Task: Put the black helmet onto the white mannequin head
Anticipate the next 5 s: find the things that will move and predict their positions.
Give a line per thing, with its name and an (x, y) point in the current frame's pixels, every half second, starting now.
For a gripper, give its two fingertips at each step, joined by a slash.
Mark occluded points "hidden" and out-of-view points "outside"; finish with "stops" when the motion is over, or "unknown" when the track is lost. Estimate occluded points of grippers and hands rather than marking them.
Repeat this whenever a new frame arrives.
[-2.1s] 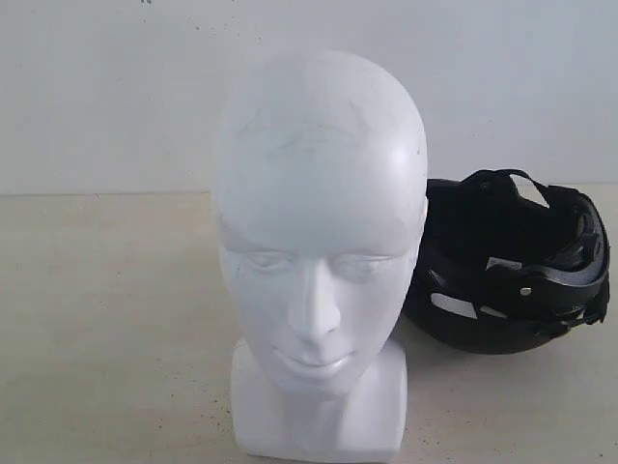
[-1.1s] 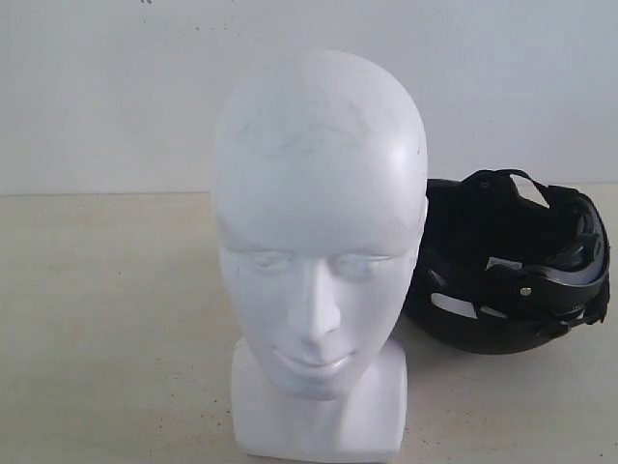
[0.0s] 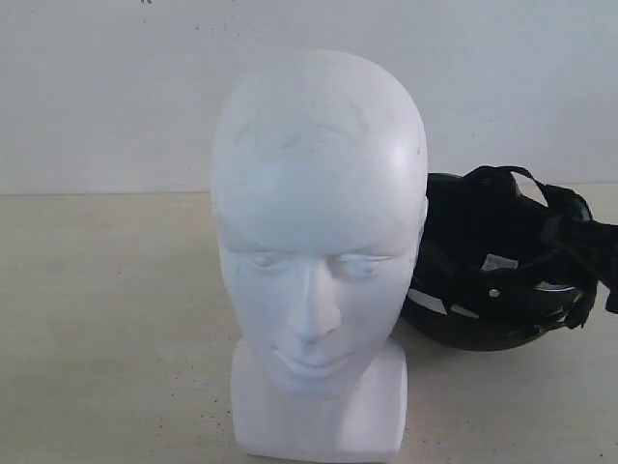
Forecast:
black helmet with visor: (491, 259) (494, 258) (499, 259) (503, 261) (496, 258) (493, 257) (492, 258) (493, 253) (507, 226) (527, 212) (528, 275)
black robot gripper: (544, 235)/(606, 308) (552, 217)/(601, 274) (549, 209)/(597, 259) (542, 205)/(594, 254) (544, 152)/(598, 198) (542, 202)/(597, 262) (554, 230)/(584, 309) (559, 248)/(579, 326) (562, 253)/(585, 317) outside outside

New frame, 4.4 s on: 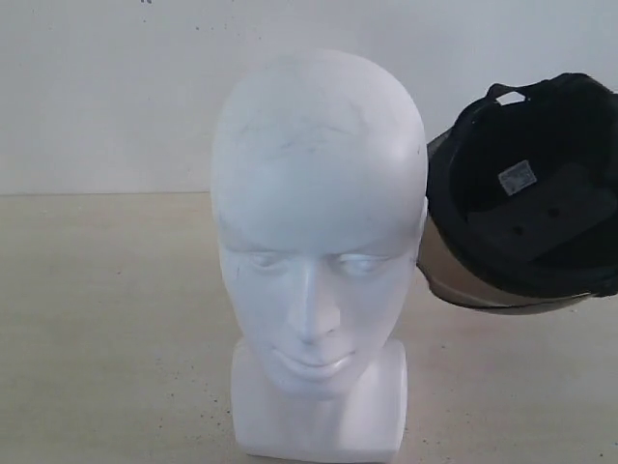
black helmet with visor: (526, 195) (528, 258) (529, 321) (526, 318) (522, 316) (523, 321) (523, 323) (527, 322) (532, 319) (534, 319) (538, 319)
black robot gripper: outside outside (594, 242)/(616, 266) (563, 244)/(592, 255) (532, 246)/(565, 244) (491, 237)/(538, 251) (499, 255)/(541, 279) (539, 271)/(571, 300) (577, 271)/(606, 308) (587, 286)/(615, 325) (595, 316)/(616, 348)

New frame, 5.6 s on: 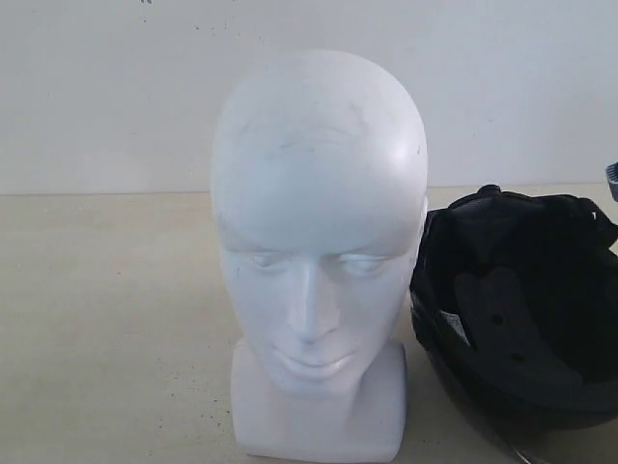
black helmet with visor: (529, 315) (527, 316) (527, 316) (532, 315) (533, 315) (533, 315) (530, 316) (533, 315) (536, 314) (550, 311) (548, 309)
black robot gripper: (613, 300)/(616, 334) (536, 290)/(565, 324) (488, 329)/(521, 358) (501, 366)/(530, 395) (553, 382)/(582, 411) (541, 367)/(564, 397) (468, 343)/(482, 374) (448, 333)/(458, 366) (474, 353)/(485, 387) (508, 344)/(520, 378) (470, 310)/(474, 344)

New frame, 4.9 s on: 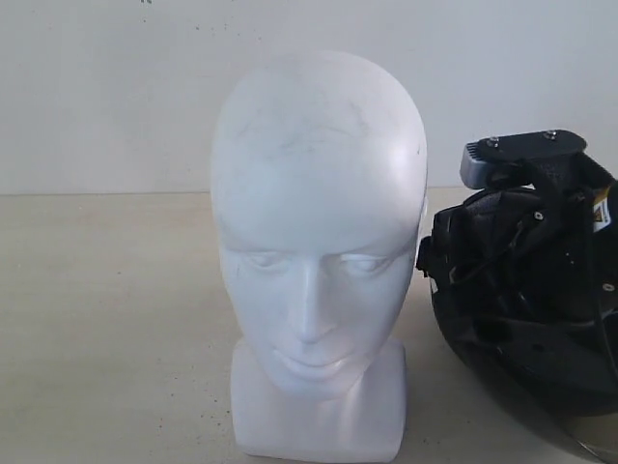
black helmet with visor: (548, 309) (548, 309) (557, 310) (565, 311) (576, 313) (595, 325) (610, 286) (616, 263) (616, 232) (616, 24) (584, 0)
black robot gripper: (473, 309)/(478, 343) (459, 314)/(459, 348) (467, 318)/(466, 353) (476, 321)/(472, 358) (486, 318)/(481, 357) (503, 291)/(495, 329) (553, 223)/(540, 262) outside outside outside outside

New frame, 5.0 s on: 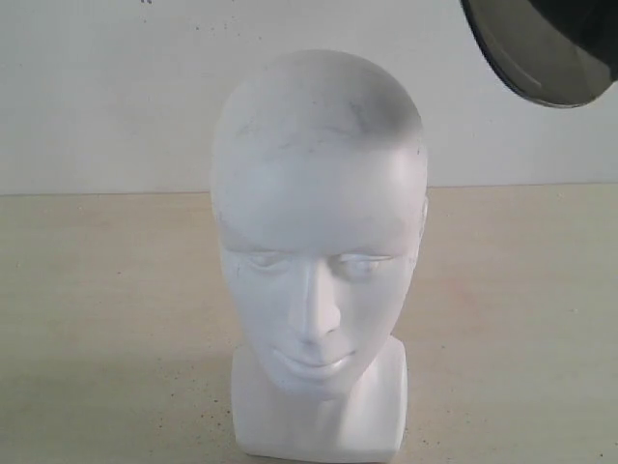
black helmet with visor: (584, 0) hidden hidden hidden hidden hidden hidden hidden hidden (270, 0) (218, 0)

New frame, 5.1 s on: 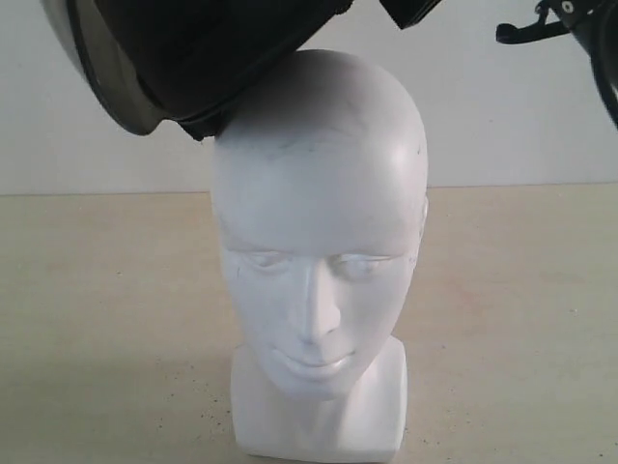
black helmet with visor: (208, 0) (238, 0) (261, 3) (264, 6) (270, 9) (274, 13) (275, 21) (295, 37) (297, 51) (299, 66) (301, 77)
black robot gripper: (333, 0)/(348, 0) (352, 0)/(368, 16) (372, 0)/(391, 24) (373, 0)/(393, 25) (380, 3)/(400, 30) (386, 4)/(406, 32) (396, 5)/(415, 35) (435, 29)/(454, 70) (435, 51)/(452, 92) (435, 74)/(450, 113) (435, 92)/(449, 130)

